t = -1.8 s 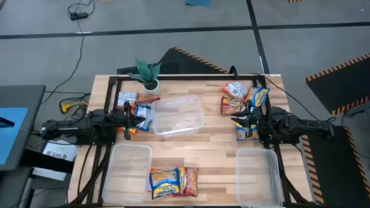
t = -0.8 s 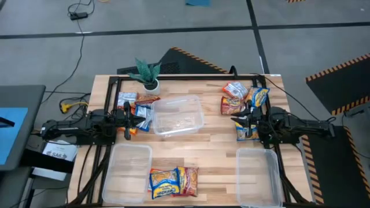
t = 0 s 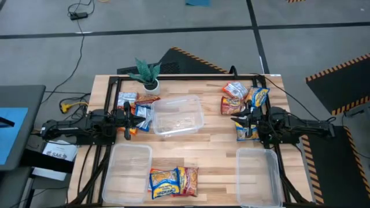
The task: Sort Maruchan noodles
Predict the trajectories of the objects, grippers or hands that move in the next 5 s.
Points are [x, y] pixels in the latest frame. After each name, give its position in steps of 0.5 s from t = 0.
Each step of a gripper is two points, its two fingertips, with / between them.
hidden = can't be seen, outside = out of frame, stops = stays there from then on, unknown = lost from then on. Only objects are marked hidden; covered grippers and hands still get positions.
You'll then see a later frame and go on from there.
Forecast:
robot's left gripper: [146, 119]/[146, 119] [146, 119]/[146, 119] [146, 119]/[146, 119] [146, 119]/[146, 119] [146, 119]/[146, 119] [146, 119]/[146, 119] [146, 119]/[146, 119] [143, 108]/[143, 108] [133, 106]/[138, 109] [137, 109]/[143, 111] [138, 107]/[144, 110]

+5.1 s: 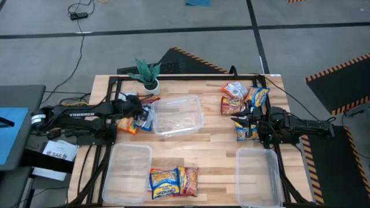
blue noodle packet: [144, 118] [143, 117] [140, 108] [145, 97] [163, 102] [174, 109] [173, 114] stops
robot's left gripper: [139, 107]/[144, 110] [141, 109]/[141, 109] [135, 99]/[135, 99] [142, 91]/[142, 91] [167, 98]/[167, 98] [172, 96]/[173, 98] [167, 110]/[167, 115] [153, 119]/[152, 124] [151, 115]/[151, 120] stops
robot's right gripper: [231, 119]/[231, 115] [231, 119]/[231, 115] [231, 119]/[231, 115] [231, 119]/[231, 115] [231, 119]/[231, 115] [231, 119]/[231, 115] [231, 119]/[231, 115] [232, 117]/[232, 113] [232, 99]/[234, 97] [253, 98]/[259, 99] [260, 99]/[266, 101]

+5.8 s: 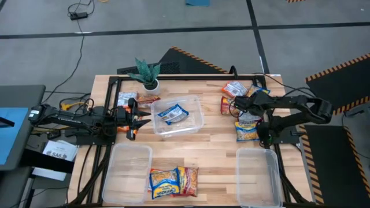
blue noodle packet: [173, 114] [173, 114] [173, 114] [173, 114] [173, 114] [173, 114] [173, 114] [174, 112] [179, 108] [185, 104] [188, 102]
blue noodle packet: [257, 96] [254, 95] [242, 86] [208, 93] [186, 108] [177, 118] [175, 121] [176, 119] [181, 115] [187, 110] [190, 108]
clear plastic container: [177, 116] [177, 116] [177, 116] [177, 116] [177, 116] [177, 116] [177, 116] [179, 114] [184, 109] [191, 105] [194, 103]
robot's right gripper: [257, 102]/[261, 103] [256, 99]/[256, 99] [249, 88]/[249, 88] [212, 88]/[212, 88] [191, 107]/[192, 107] [185, 113]/[185, 111] [185, 107]/[185, 107] [189, 98]/[189, 98] [205, 88]/[206, 88] [209, 87]/[209, 87] [213, 106]/[213, 106]

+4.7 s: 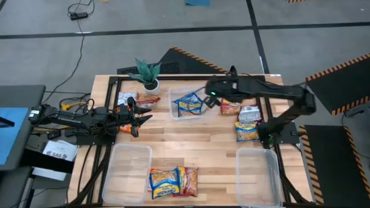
blue noodle packet: [165, 183] [165, 183] [165, 183] [165, 183] [166, 183] [166, 183] [175, 153] [183, 123] [189, 113] [193, 108] [197, 104]
robot's right gripper: [213, 87]/[213, 87] [202, 125]/[203, 125] [176, 164]/[175, 159] [173, 179]/[170, 169] [174, 177]/[171, 169] [175, 172]/[175, 171] [180, 153]/[180, 153] [189, 112]/[189, 112] [200, 85]/[200, 85] [201, 87]/[201, 86] [205, 92]/[206, 88]

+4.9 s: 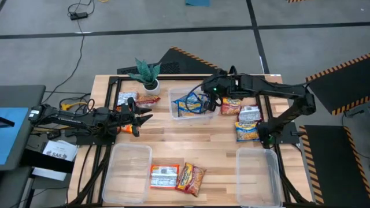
blue noodle packet: [247, 131] [247, 131] [247, 131] [248, 131] [248, 130] [245, 130] [229, 127] [208, 109] [193, 98] [187, 106] [186, 108]
robot's right gripper: [205, 91]/[206, 89] [224, 94]/[228, 88] [242, 119]/[248, 113] [239, 130]/[245, 125] [237, 128]/[243, 124] [239, 127]/[239, 127] [225, 127]/[225, 127] [195, 102]/[195, 102] [190, 89]/[190, 89] [189, 93]/[193, 88] [212, 110]/[217, 102]

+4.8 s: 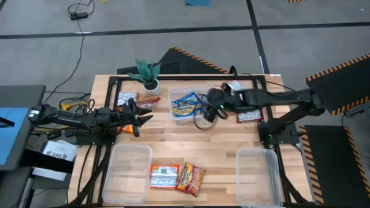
dark red noodle packet: [147, 102] [147, 102] [147, 102] [147, 102] hidden hidden hidden [154, 108] [144, 157] [135, 176] [137, 173]
robot's left gripper: [152, 111]/[153, 115] [152, 110]/[153, 114] [152, 97]/[155, 101] [151, 95]/[154, 102] [153, 96]/[155, 104] [154, 100]/[155, 105] [154, 102]/[154, 102] [153, 103]/[153, 103] [140, 154]/[140, 154] [133, 175]/[133, 175] [133, 162]/[134, 165]
robot's right gripper: [204, 104]/[208, 97] [218, 110]/[223, 104] stops

